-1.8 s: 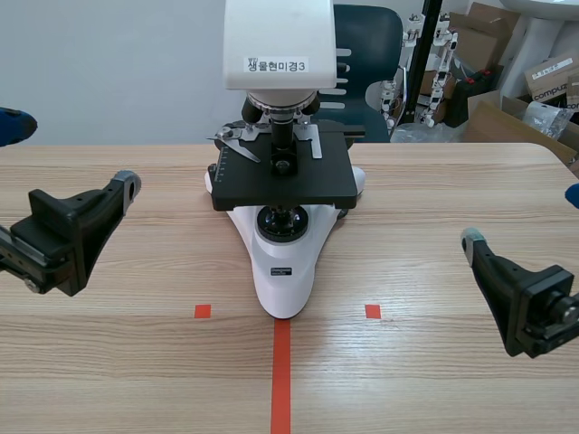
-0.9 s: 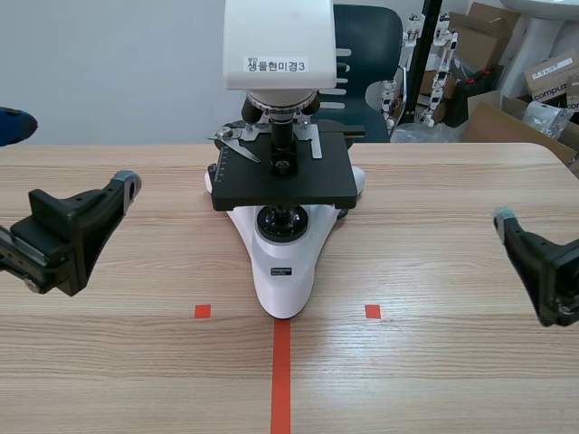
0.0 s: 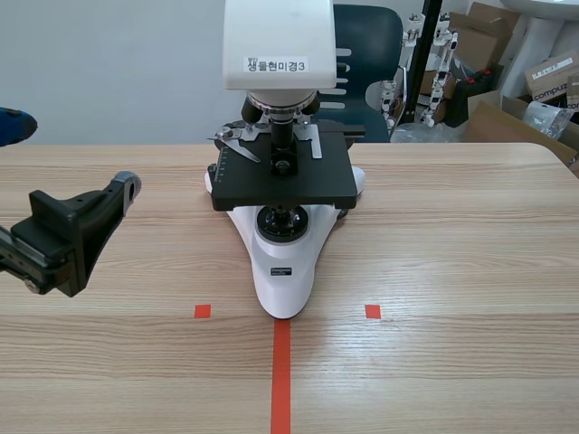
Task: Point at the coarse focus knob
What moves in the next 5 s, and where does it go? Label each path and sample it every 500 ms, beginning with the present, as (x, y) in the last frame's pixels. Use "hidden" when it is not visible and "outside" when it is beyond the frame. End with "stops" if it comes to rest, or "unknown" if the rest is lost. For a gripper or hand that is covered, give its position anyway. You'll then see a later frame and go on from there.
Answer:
robot's right gripper: outside outside outside (491, 17) (406, 56) (383, 61) (379, 80) stops

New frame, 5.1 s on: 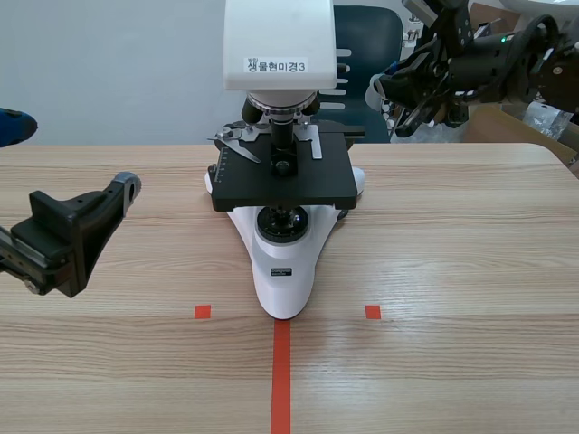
robot's right gripper: (380, 81) (380, 81) (380, 81) (380, 81) (424, 46) outside outside (524, 150) (488, 183) (404, 198) (407, 200)

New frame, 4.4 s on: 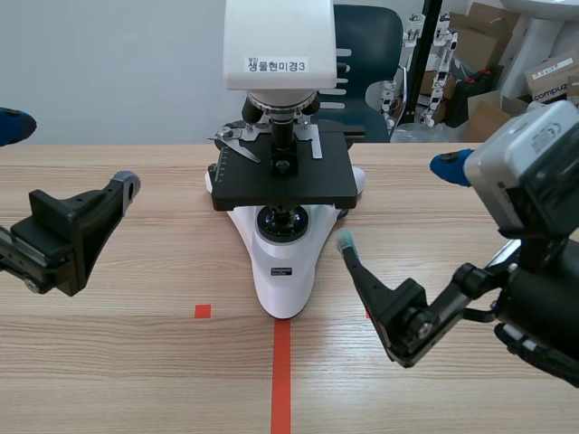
robot's left gripper: (91, 153) (91, 153) (91, 151) (91, 149) (84, 188) (56, 223) (43, 226) (43, 226) (43, 225) (43, 224) (38, 222)
robot's right gripper: (407, 195) (406, 201) (412, 199) (411, 183) (385, 211) (439, 221) (445, 181) (427, 207) (422, 214) stops

